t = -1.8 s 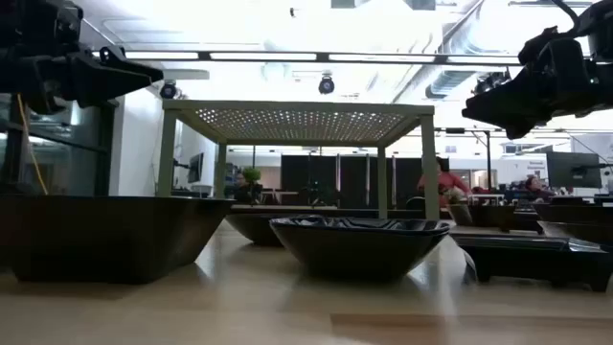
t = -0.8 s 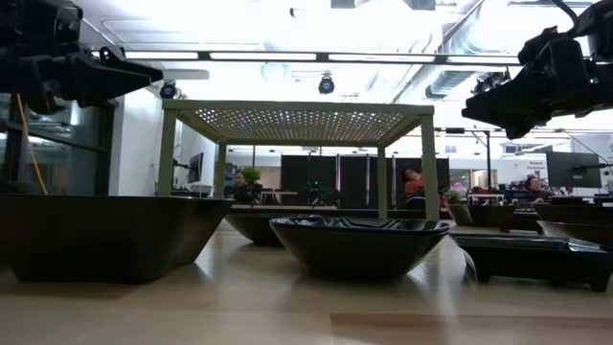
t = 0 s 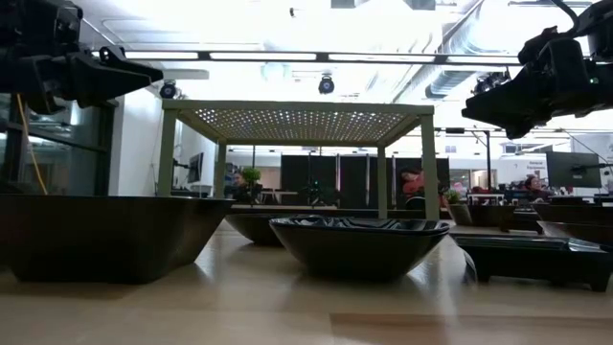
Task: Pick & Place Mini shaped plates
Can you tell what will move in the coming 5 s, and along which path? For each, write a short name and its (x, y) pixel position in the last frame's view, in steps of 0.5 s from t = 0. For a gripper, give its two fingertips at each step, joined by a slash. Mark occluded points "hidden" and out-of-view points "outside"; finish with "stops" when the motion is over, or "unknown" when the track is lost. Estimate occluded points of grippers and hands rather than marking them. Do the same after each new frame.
robot's right gripper: (464, 106)/(461, 114) (464, 104)/(461, 115) (464, 77)/(467, 89) (482, 92)/(493, 97) (489, 137)/(502, 139) (491, 174)/(506, 176) (497, 196)/(512, 198) (496, 204)/(512, 206) (496, 212)/(512, 213) (499, 212)/(509, 213) (502, 212)/(506, 213)

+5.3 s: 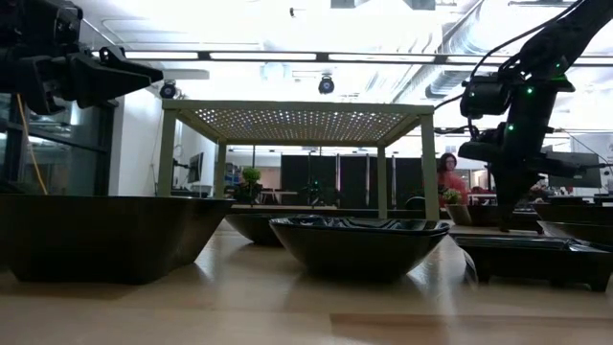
small black bowl: (490, 216) (476, 206) (464, 152) (436, 98) (411, 91) (386, 96) (375, 102) (371, 108) (368, 114) stops
robot's right gripper: (503, 212)/(503, 212) (498, 199)/(498, 199) (489, 145)/(489, 145) (458, 94)/(458, 94) (417, 89)/(417, 89) (395, 106)/(395, 106) (390, 107)/(390, 107) (395, 111)/(395, 111) (393, 109)/(396, 112) (395, 105)/(401, 111) (440, 115)/(445, 119)

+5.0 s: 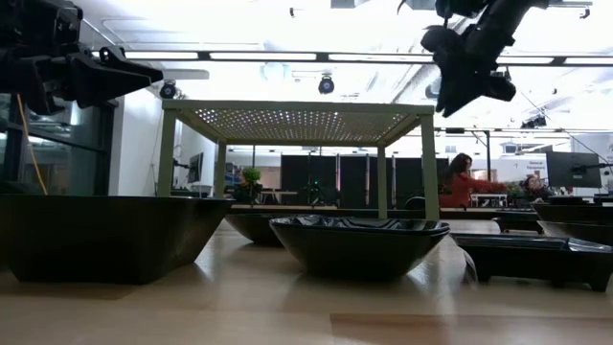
robot's right gripper: (437, 114)/(443, 118) (469, 141)/(472, 142) (485, 180)/(489, 181) (507, 184)/(510, 184) (521, 207)/(524, 205) (518, 224)/(520, 218) (521, 228)/(526, 222) (527, 230)/(529, 226) stops

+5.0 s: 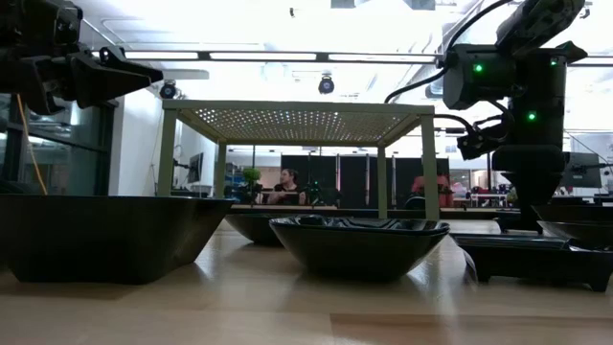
mini black footed dish: (520, 225) (496, 176) (471, 126) (411, 85) (343, 80) (297, 94) (297, 110) (307, 119) (309, 122) (306, 123) (305, 125)
robot's right gripper: (529, 230)/(529, 230) (532, 198)/(532, 198) (494, 124)/(494, 124) (422, 75)/(422, 75) (341, 72)/(341, 72) (306, 94)/(306, 94) (307, 110)/(307, 110) (318, 112)/(318, 112) (319, 117)/(319, 117) (313, 118)/(313, 117) (313, 118)/(312, 114)

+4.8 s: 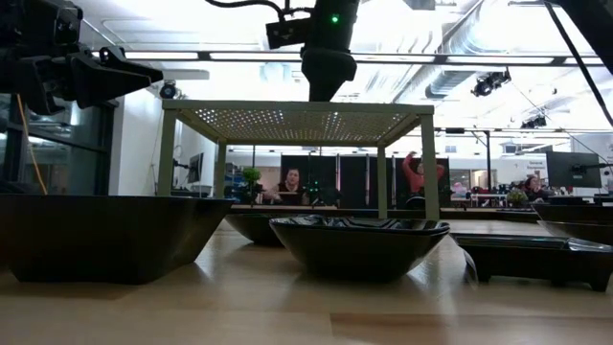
robot's right gripper: (313, 119)/(313, 116) (318, 105)/(317, 99) (355, 77)/(352, 73) (392, 65)/(389, 68) (463, 63)/(452, 70) outside outside outside outside outside outside

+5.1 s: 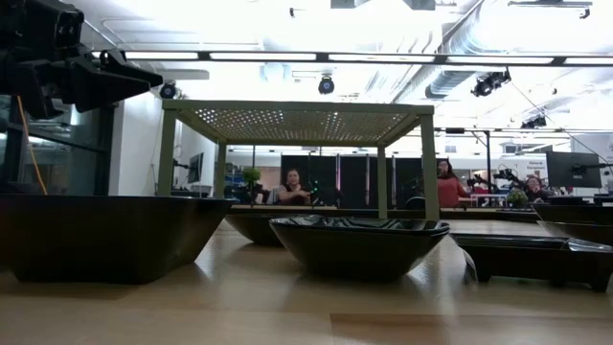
mini black square dish: hidden hidden hidden hidden hidden (458, 27) (346, 28) (282, 26) (280, 48) (293, 76) (305, 94)
robot's right gripper: outside outside outside outside outside (466, 0)/(466, 0) (362, 13)/(362, 13) (293, 17)/(293, 17) (279, 56)/(279, 56) (296, 84)/(296, 84) (311, 91)/(311, 91)

